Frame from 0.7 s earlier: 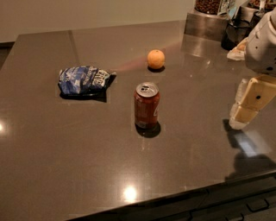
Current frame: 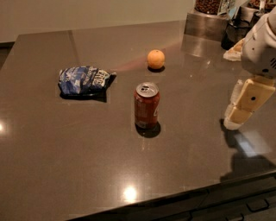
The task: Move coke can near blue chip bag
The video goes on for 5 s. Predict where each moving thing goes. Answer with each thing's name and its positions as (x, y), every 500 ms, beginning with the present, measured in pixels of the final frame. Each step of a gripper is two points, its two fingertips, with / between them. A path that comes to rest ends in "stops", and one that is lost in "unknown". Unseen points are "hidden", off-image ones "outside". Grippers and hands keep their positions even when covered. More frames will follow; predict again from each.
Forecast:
red coke can: (147, 105) (147, 105) (147, 105) (147, 105) (147, 105) (146, 105) (143, 103) (137, 98) (123, 88) (115, 87) (111, 87)
robot gripper: (228, 126)/(224, 57) (206, 126)/(205, 61) (183, 127)/(185, 65) (164, 128)/(168, 69) (152, 129)/(157, 72) (142, 126)/(146, 75) (134, 115)/(137, 80) (124, 104)/(127, 80) (111, 93)/(113, 70) (102, 91)/(104, 69) (98, 91)/(100, 70)

